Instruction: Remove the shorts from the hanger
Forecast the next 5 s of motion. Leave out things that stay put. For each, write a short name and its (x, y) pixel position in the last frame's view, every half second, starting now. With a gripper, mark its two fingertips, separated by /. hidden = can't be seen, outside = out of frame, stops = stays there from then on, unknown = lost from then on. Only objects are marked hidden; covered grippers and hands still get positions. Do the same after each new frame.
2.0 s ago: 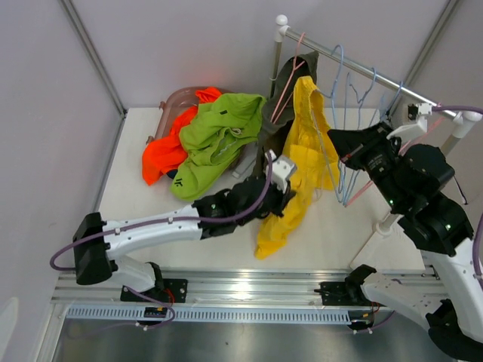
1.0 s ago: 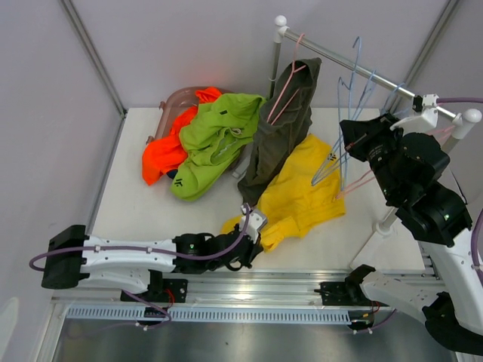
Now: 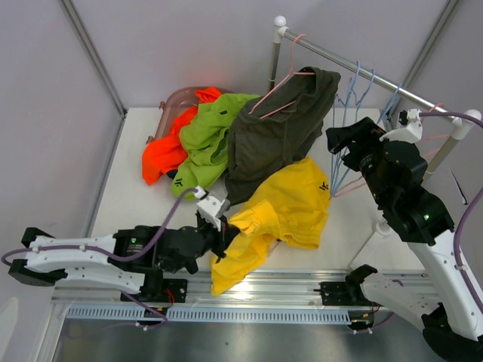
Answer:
yellow shorts: (275, 217) (206, 210) (161, 178) (168, 164) (169, 137) (178, 144) (180, 154) (176, 153) stops
dark olive shorts: (278, 134) (278, 132) (277, 133) (277, 133) (277, 133) (277, 133) (277, 133) (277, 133) (277, 133) (277, 133) (286, 123)
blue wire hanger: (341, 128) (338, 117) (337, 121) (337, 122) (336, 122) (334, 122) (335, 124) (331, 126) (332, 120) stops
blue wire hanger: (350, 134) (356, 132) (349, 128) (347, 127) (347, 127) (347, 128) (344, 128) (345, 129) (343, 127) (345, 123) (344, 122)
blue wire hanger: (368, 142) (372, 143) (375, 144) (372, 142) (374, 143) (374, 143) (374, 145) (376, 145) (368, 140) (365, 132) (365, 130)
pink wire hanger: (398, 152) (398, 154) (404, 156) (405, 155) (405, 156) (408, 159) (407, 161) (404, 160) (399, 157) (402, 152) (404, 150)
robot's left gripper: (240, 226)/(240, 226) (170, 156)/(170, 156) (66, 92)/(66, 92) (125, 86)/(125, 86) (101, 33)/(101, 33) (163, 56)/(163, 56) (176, 98)/(203, 99) (141, 119)/(173, 119) (153, 179)/(181, 180) (156, 181)/(183, 182) (163, 179)/(189, 182)
robot's right gripper: (330, 129)/(350, 142) (345, 139)/(365, 153) (343, 149)/(365, 163) (338, 152)/(360, 165) (337, 154)/(360, 166) (325, 165)/(349, 175) (309, 155)/(331, 163) (281, 112)/(304, 116) (255, 97)/(280, 103) (263, 93)/(269, 95) (270, 97)/(270, 97)

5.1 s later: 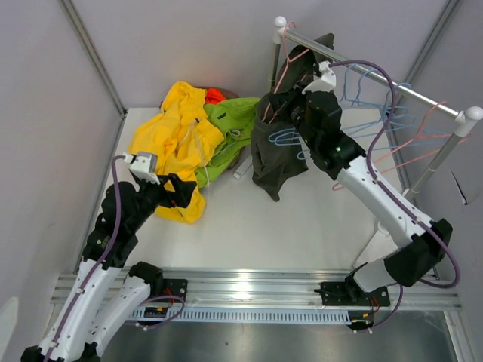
dark olive shorts: (288, 121) (291, 128) (292, 136) (293, 143) (288, 162) (287, 161) (274, 160) (261, 184) (239, 214) (237, 216) (226, 205)
pink wire hanger: (288, 77) (292, 86) (297, 90) (306, 95) (304, 106) (301, 115) (290, 124) (300, 112) (317, 92) (316, 96) (318, 105)
blue wire hanger: (334, 119) (339, 124) (345, 126) (346, 125) (345, 125) (340, 124) (342, 125) (343, 124) (349, 122) (350, 124) (342, 114)
blue wire hanger: (344, 122) (352, 127) (353, 128) (352, 127) (351, 127) (348, 127) (354, 130) (355, 128) (353, 124) stops
blue wire hanger: (365, 130) (373, 136) (378, 138) (380, 139) (378, 140) (373, 140) (373, 142) (376, 144) (381, 145) stops
pink wire hanger: (405, 149) (411, 151) (409, 149) (406, 148) (404, 149) (402, 150) (403, 153) (406, 156) (411, 154) (410, 154) (416, 155)
robot's left gripper: (170, 177)/(196, 182) (227, 169)/(248, 186) (256, 170)/(275, 191) (271, 170)/(271, 170) (256, 212)/(256, 212) (255, 196)/(255, 196) (249, 149)/(249, 149) (240, 166)/(240, 166) (214, 182)/(214, 182) (210, 189)/(210, 189) (205, 163)/(205, 163)
robot's right gripper: (272, 96)/(272, 96) (279, 104)/(279, 104) (280, 111)/(280, 111) (290, 115)/(290, 115) (294, 112)/(294, 112) (295, 120)/(295, 120) (278, 135)/(278, 135) (301, 119)/(301, 119) (305, 98)/(305, 98) (302, 103)/(302, 103) (303, 105)/(312, 123)

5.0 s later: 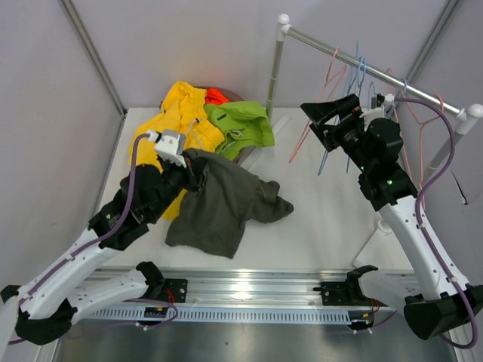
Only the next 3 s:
dark olive shorts: (225, 204) (173, 99) (197, 117) stops
blue wire hanger: (341, 113) (342, 125) (344, 122) (341, 121) stops
blue wire hanger: (353, 121) (348, 126) (346, 123) (343, 122) stops
blue wire hanger: (383, 142) (374, 139) (370, 136) stops
pink wire hanger: (417, 155) (407, 159) (406, 148) (415, 151) (405, 148) (408, 154) (408, 155)
robot's left gripper: (205, 158)/(205, 158) outside (199, 84)/(220, 82) (148, 87)/(180, 86) (146, 177)/(175, 178) (144, 189)/(173, 190) (147, 189)/(175, 190)
robot's right gripper: (304, 105)/(312, 124) (320, 135)/(327, 149) (313, 156)/(323, 169) (309, 162)/(324, 172) (332, 188)/(351, 185) (356, 211)/(378, 209) (348, 203)/(374, 204)

